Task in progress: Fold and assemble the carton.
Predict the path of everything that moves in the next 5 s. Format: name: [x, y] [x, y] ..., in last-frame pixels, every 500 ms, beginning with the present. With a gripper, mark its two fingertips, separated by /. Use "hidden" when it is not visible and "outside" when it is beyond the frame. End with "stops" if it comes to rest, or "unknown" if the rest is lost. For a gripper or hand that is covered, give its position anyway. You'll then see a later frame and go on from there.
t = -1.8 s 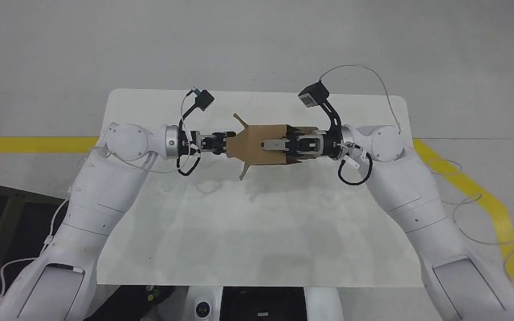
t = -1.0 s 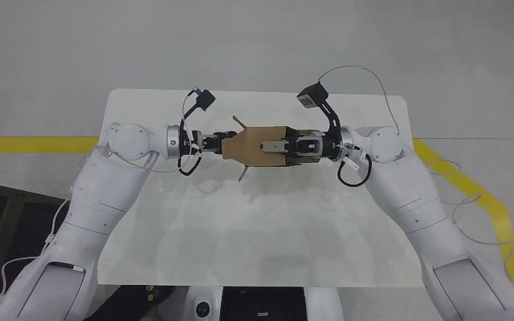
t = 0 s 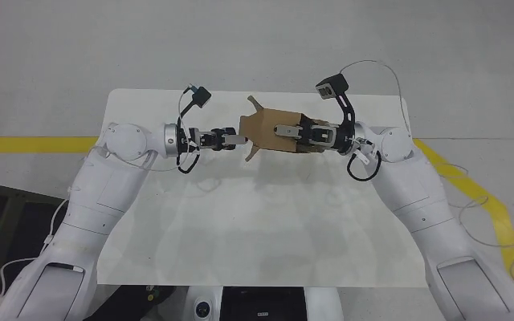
brown cardboard carton: [279, 132] [283, 124] [275, 132] [267, 139] [266, 140] [274, 153] [269, 151] [266, 153] [271, 148] [284, 139] [283, 140]
robot's left gripper: [236, 138]/[246, 139] [241, 153]/[254, 158] [238, 147]/[247, 149] [240, 149]/[250, 152] [239, 148]/[249, 150] [222, 130]/[230, 128] [230, 140]/[242, 141] [235, 145]/[248, 148] [234, 145]/[247, 148] [231, 140]/[241, 143] [225, 131]/[246, 136]
robot's right gripper: [274, 129]/[274, 129] [277, 121]/[277, 121] [271, 130]/[271, 130] [261, 139]/[261, 138] [260, 139]/[260, 139] [269, 153]/[269, 153] [263, 151]/[263, 151] [260, 154]/[260, 154] [265, 148]/[265, 148] [280, 135]/[280, 135] [275, 138]/[275, 138]

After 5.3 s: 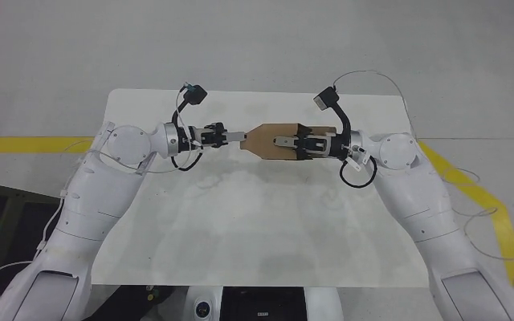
brown cardboard carton: [282, 142] [278, 143] [274, 143] [271, 143] [271, 142] [278, 148] [268, 158] [266, 162] [264, 166] [264, 169] [275, 170]
robot's left gripper: [223, 132]/[245, 136] [231, 138]/[251, 143] [237, 141]/[252, 144] [241, 142]/[254, 145] [241, 141]/[254, 144] [229, 125]/[242, 137] [221, 124]/[238, 158] [226, 137]/[242, 179] [242, 139]/[258, 183] [233, 137]/[250, 180] [236, 141]/[253, 185]
robot's right gripper: [274, 141]/[274, 141] [267, 144]/[267, 144] [262, 143]/[262, 143] [260, 143]/[260, 143] [261, 142]/[260, 142] [267, 146]/[267, 146] [256, 154]/[257, 155] [259, 148]/[266, 159] [270, 154]/[274, 164] [254, 155]/[258, 161] [270, 156]/[275, 162]

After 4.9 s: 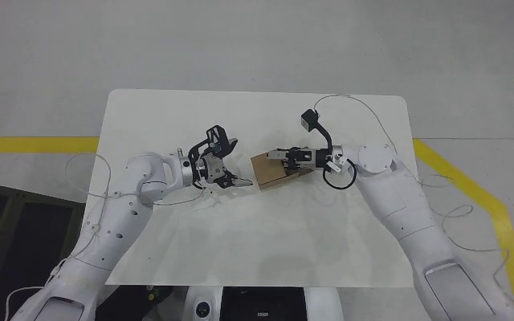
brown cardboard carton: [274, 169] [279, 173] [277, 173] [277, 172] [282, 171] [289, 169] [275, 170] [265, 168] stops
robot's left gripper: [236, 142]/[251, 186] [251, 152]/[267, 196] [255, 153]/[268, 197] [256, 154]/[269, 197] [258, 157]/[268, 194] [248, 153]/[259, 190] [235, 138]/[251, 182] [225, 136]/[242, 180] [225, 137]/[242, 180] [235, 144]/[252, 188] [240, 144]/[258, 186]
robot's right gripper: [268, 155]/[272, 161] [271, 162]/[275, 167] [270, 162]/[274, 167] [270, 161]/[273, 166] [273, 160]/[275, 165] [287, 159]/[289, 164] [263, 158]/[264, 161] [258, 158]/[266, 163] [272, 155]/[285, 162] [290, 167]/[294, 169] [289, 173]/[289, 173]

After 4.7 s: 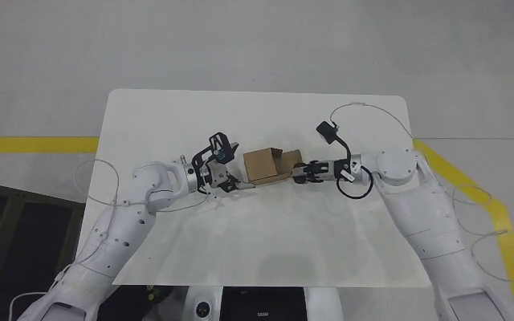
robot's left gripper: [236, 145]/[254, 188] [243, 145]/[261, 186] [247, 148]/[262, 190] stops
robot's right gripper: [291, 173]/[291, 173] [285, 172]/[285, 172] [272, 170]/[273, 170] [266, 170]/[266, 170] [280, 164]/[280, 164] [285, 160]/[285, 160] [279, 164]/[280, 164] [272, 171]/[272, 171] [265, 175]/[265, 175] [280, 163]/[280, 164] [276, 181]/[276, 181]

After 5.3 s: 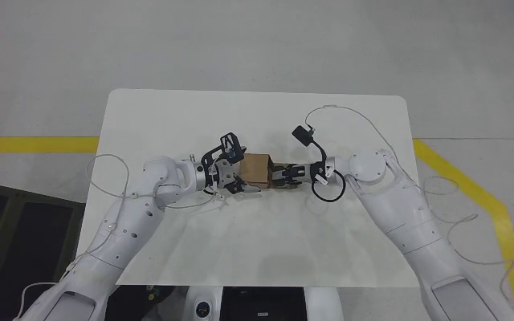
robot's right gripper: [270, 176]/[271, 176] [266, 177]/[266, 177] [263, 174]/[263, 174] [270, 170]/[270, 170] [297, 171]/[302, 173] [290, 181]/[297, 184] [279, 181]/[285, 184] [276, 177]/[281, 179] [271, 172]/[276, 175] [272, 169]/[275, 172] [271, 165]/[275, 167]

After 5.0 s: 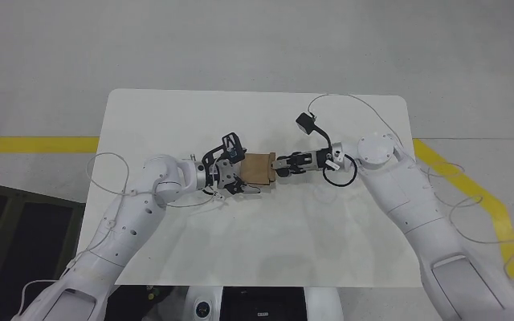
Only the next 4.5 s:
robot's left gripper: [244, 152]/[259, 193] [244, 152]/[258, 193] [244, 152]/[259, 192] [245, 152]/[259, 193] [244, 153]/[259, 194] [244, 154]/[259, 194] [245, 153]/[259, 194] [244, 153]/[258, 193] [230, 141]/[244, 184] [205, 105]/[229, 140]
robot's right gripper: [271, 165]/[275, 167] [275, 167]/[277, 169] [271, 170]/[274, 172] [268, 174]/[271, 175] [265, 171]/[270, 173] [274, 174]/[274, 174] [267, 180]/[267, 180] [271, 172]/[271, 172] [287, 158]/[293, 155] [315, 132]/[324, 110]

